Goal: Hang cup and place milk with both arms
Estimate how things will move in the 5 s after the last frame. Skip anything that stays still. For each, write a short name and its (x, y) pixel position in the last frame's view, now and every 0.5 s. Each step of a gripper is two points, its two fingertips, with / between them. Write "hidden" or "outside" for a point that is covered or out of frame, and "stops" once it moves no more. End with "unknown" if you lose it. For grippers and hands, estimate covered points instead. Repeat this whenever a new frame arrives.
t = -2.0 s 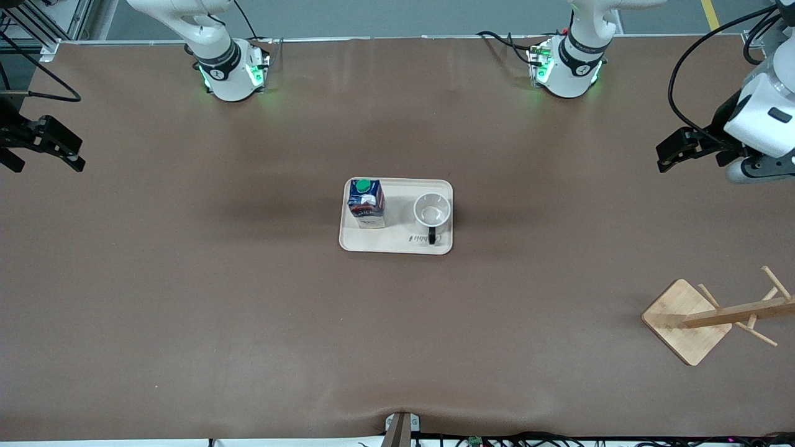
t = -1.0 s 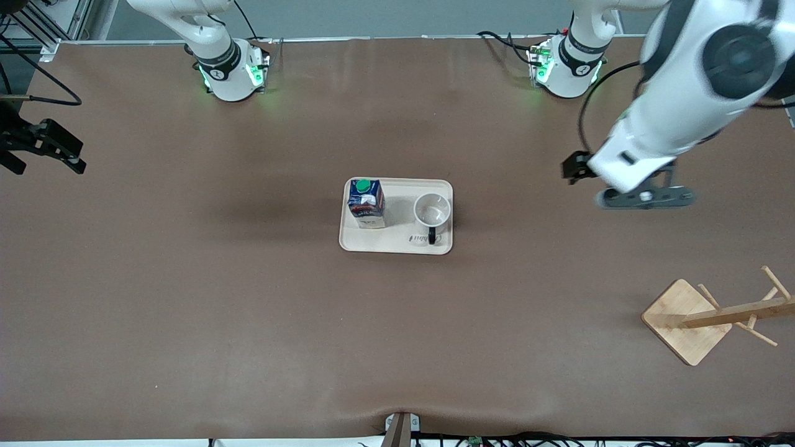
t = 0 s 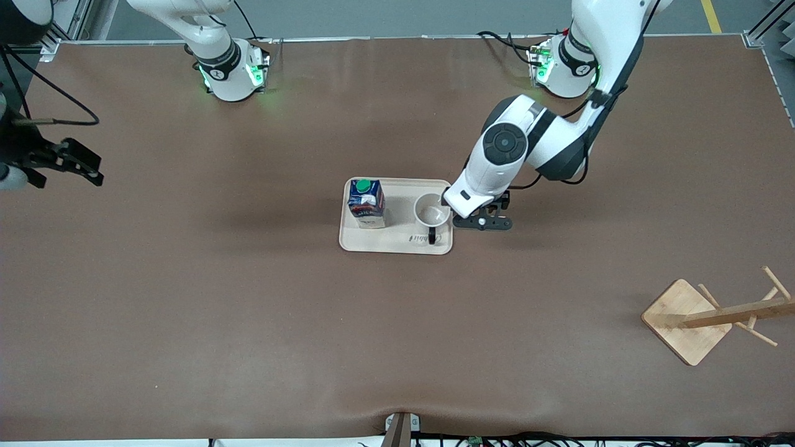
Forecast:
blue milk carton: (366, 202) (366, 202) (366, 202) (366, 202) (366, 202) (366, 202) (370, 203) (373, 204) (377, 205) (323, 212) (261, 220)
white smiley mug: (432, 214) (440, 215) (448, 216) (458, 217) (578, 211) (698, 204) (729, 212) (749, 222) (768, 231) stops
robot's left gripper: (452, 207)/(487, 209) (433, 207)/(458, 207) (441, 211)/(443, 211) (477, 215)/(479, 215) (584, 214)/(586, 214) (725, 210)/(727, 210) (774, 205)/(776, 206) outside outside outside (791, 239)/(793, 239)
robot's right gripper: (47, 184)/(99, 182) (70, 195)/(120, 192) (112, 207)/(153, 204) (167, 197)/(203, 197) (245, 208)/(284, 204) (332, 184)/(369, 187) (341, 185)/(377, 191) (349, 189)/(385, 194) (354, 188)/(379, 195) (318, 183)/(340, 192) (233, 206)/(256, 214)

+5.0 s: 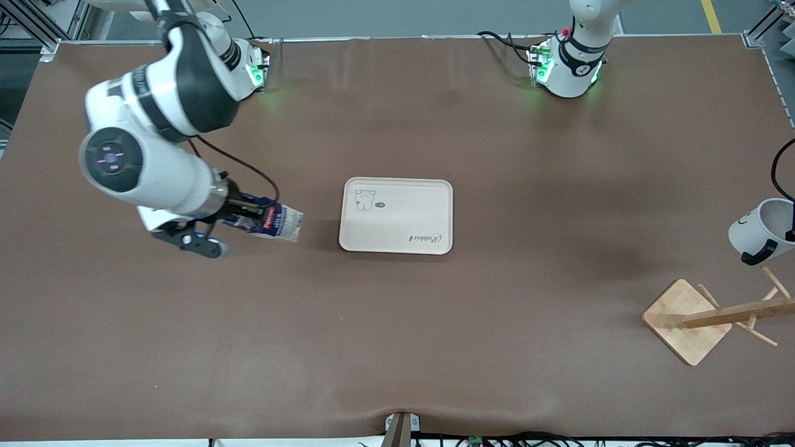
blue milk carton: (265, 220) (195, 219) (177, 217) (171, 212) (170, 210) stops
white smiley mug: (764, 231) (764, 231) (762, 232) (763, 235) (767, 244) (769, 251) (766, 260) (758, 269) (751, 278) stops
robot's left gripper: (791, 239)/(793, 239) (791, 239)/(794, 240) (788, 240)/(790, 241) (790, 243)/(793, 244) (794, 251)/outside outside (787, 262)/outside (776, 251)/outside (741, 241)/(794, 251) (702, 235)/(753, 245) (689, 222)/(744, 234)
robot's right gripper: (237, 205)/(260, 213) (165, 208)/(188, 213) (141, 206)/(162, 210) (143, 203)/(163, 207) (142, 201)/(162, 205) (144, 199)/(162, 203) (141, 198)/(164, 203) (135, 201)/(164, 208) (128, 202)/(161, 210) (112, 212)/(147, 220) (95, 233)/(135, 239)

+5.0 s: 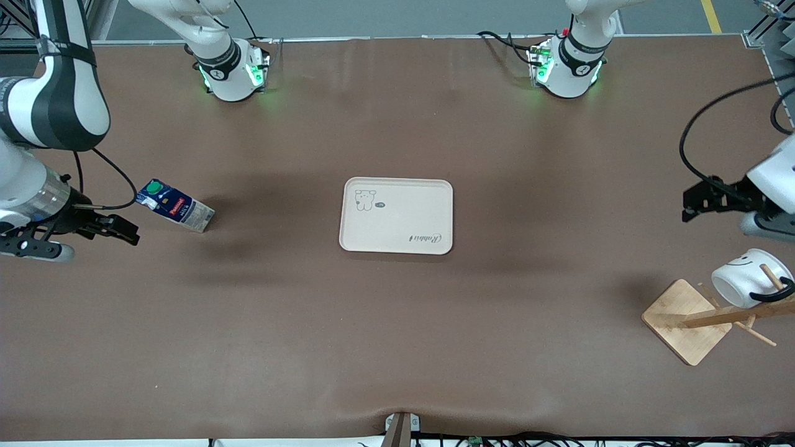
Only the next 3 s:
robot's left gripper: (687, 217)/(743, 229) (680, 165)/(737, 174) (672, 131)/(727, 137) (666, 125)/(720, 127) (683, 127)/(736, 127) stops
robot's right gripper: (94, 235)/(134, 240) (39, 218)/(89, 215) (13, 188)/(68, 184) (14, 163)/(69, 160) (12, 163)/(67, 160) (1, 161)/(59, 159) (0, 158)/(57, 157)

